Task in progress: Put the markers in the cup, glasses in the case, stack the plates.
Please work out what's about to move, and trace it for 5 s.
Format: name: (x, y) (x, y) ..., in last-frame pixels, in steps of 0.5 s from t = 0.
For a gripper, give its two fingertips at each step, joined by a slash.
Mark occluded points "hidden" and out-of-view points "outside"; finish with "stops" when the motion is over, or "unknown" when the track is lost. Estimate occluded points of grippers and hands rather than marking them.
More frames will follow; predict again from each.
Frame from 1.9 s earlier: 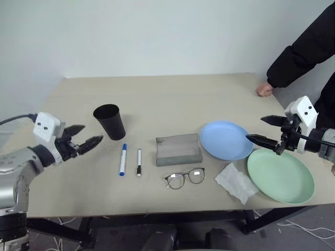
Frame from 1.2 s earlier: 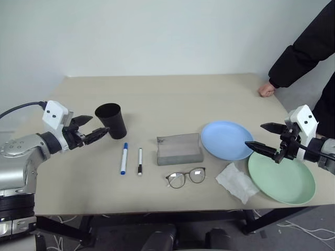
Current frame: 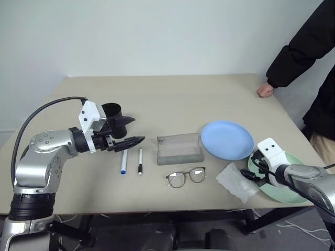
green plate: (282, 176) (283, 160) (295, 146) (256, 123) (232, 125) (225, 136) (226, 139) stops
right gripper: (251, 157)/(240, 171) (254, 152)/(253, 158) (262, 142)/(261, 146) (238, 134)/(237, 136) (222, 141)/(221, 143) (221, 152)/(220, 155) (222, 154)/(221, 156) (221, 152)/(219, 157) (228, 143)/(223, 162) (231, 162)/(226, 184) (238, 174)/(229, 193)

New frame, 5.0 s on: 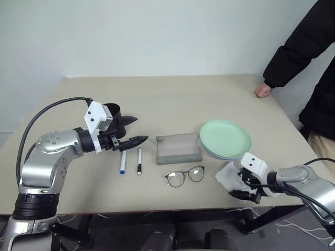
white tissue: (237, 183) (234, 176) (221, 138) (222, 133) (225, 137) stops
dark-framed glasses: (185, 177) (185, 177) (185, 177) (185, 177) (185, 177) (185, 177) (185, 177) (185, 177) (186, 177) (186, 178) (189, 171)
left gripper: (138, 119)/(149, 136) (138, 118)/(149, 136) (139, 116)/(149, 135) (139, 117)/(150, 136) (141, 119)/(151, 138) (155, 135)/(163, 153) (174, 156)/(179, 174) (183, 163)/(186, 179) (187, 169)/(189, 177) (188, 172)/(189, 177) (191, 166)/(192, 170)
right gripper: (238, 174)/(229, 193) (236, 178)/(232, 181) (223, 138)/(220, 142) (225, 131)/(219, 137) (234, 127)/(223, 138) (240, 124)/(231, 141) (240, 125)/(233, 146) (238, 129)/(230, 149) (236, 129)/(228, 149) stops

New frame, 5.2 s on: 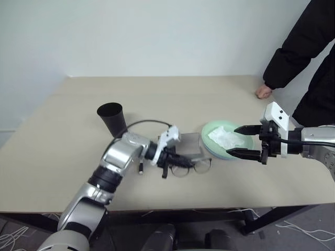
dark-framed glasses: (191, 167) (176, 143) (176, 156) (179, 161) (180, 161) (180, 163) (181, 166) (181, 167) (181, 167) (181, 167) hidden
gray glasses case: (179, 150) (179, 150) (180, 151) (181, 157) (182, 162) (182, 163) (182, 163) (182, 164) (182, 164) (183, 167) (183, 168)
left gripper: (193, 162)/(194, 165) (178, 140)/(179, 143) (177, 155)/(178, 157) (180, 158)/(181, 161) (182, 157)/(183, 159) (183, 156)/(184, 164) (184, 156)/(186, 168) (185, 136)/(188, 145) (179, 140)/(181, 143) (179, 147)/(180, 151) (170, 143)/(172, 146)
right gripper: (233, 131)/(226, 151) (232, 131)/(224, 151) (232, 131)/(224, 151) (231, 131)/(223, 152) (231, 132)/(222, 152) (231, 132)/(222, 152) (231, 132)/(222, 152) (230, 132)/(222, 152) (228, 133)/(221, 155) (225, 131)/(219, 154) (223, 131)/(217, 153)

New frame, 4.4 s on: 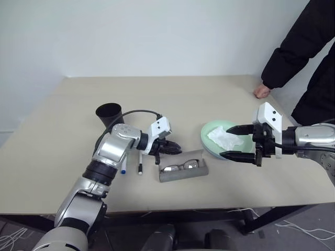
black-capped white marker: (140, 162) hidden hidden hidden hidden hidden hidden hidden (144, 69) (126, 74) (111, 78)
left gripper: (181, 148)/(182, 152) (172, 144)/(174, 147) (162, 140)/(166, 142) (149, 136)/(155, 138) (139, 145)/(148, 145) (136, 155)/(146, 155) (137, 158)/(142, 158) (140, 139)/(143, 139) (141, 64)/(146, 64) (124, 69)/(128, 68) (109, 73)/(114, 72)
right gripper: (226, 131)/(219, 154) (224, 131)/(218, 153) (222, 130)/(216, 153) (220, 130)/(215, 153) (219, 131)/(213, 153) (217, 130)/(211, 153) (216, 130)/(210, 153) (216, 130)/(210, 152) (215, 129)/(208, 152) stops

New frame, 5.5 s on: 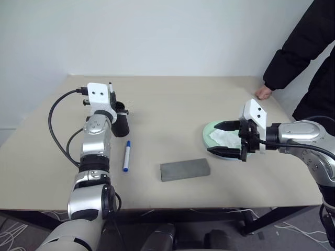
black-capped white marker: (111, 98) (114, 104) hidden hidden (116, 120) (116, 120) (116, 120) (116, 120) (116, 120) (116, 120) hidden
blue-capped white marker: (127, 156) (127, 156) (127, 156) (127, 156) (127, 156) (127, 156) (127, 156) (130, 156) (137, 154) (160, 139) (141, 65)
left gripper: (109, 92)/(114, 92) (106, 92)/(116, 91) (100, 94)/(120, 93) (108, 85)/(132, 86) (127, 110)/(151, 112) (120, 135)/(142, 137) (115, 145)/(135, 145) (120, 150)/(135, 150) (132, 150)/(141, 150) (158, 137)/(163, 138) (140, 65)/(144, 65)

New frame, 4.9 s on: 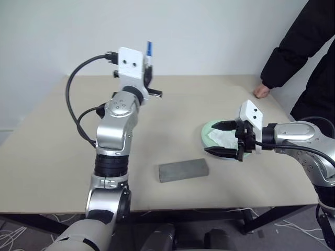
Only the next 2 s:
blue-capped white marker: (148, 65) (114, 65) (114, 87) (116, 103) (118, 116)
left gripper: (147, 65)/(151, 65) (111, 64)/(117, 64) (112, 87)/(117, 87) (107, 91)/(121, 91) (102, 94)/(124, 94)

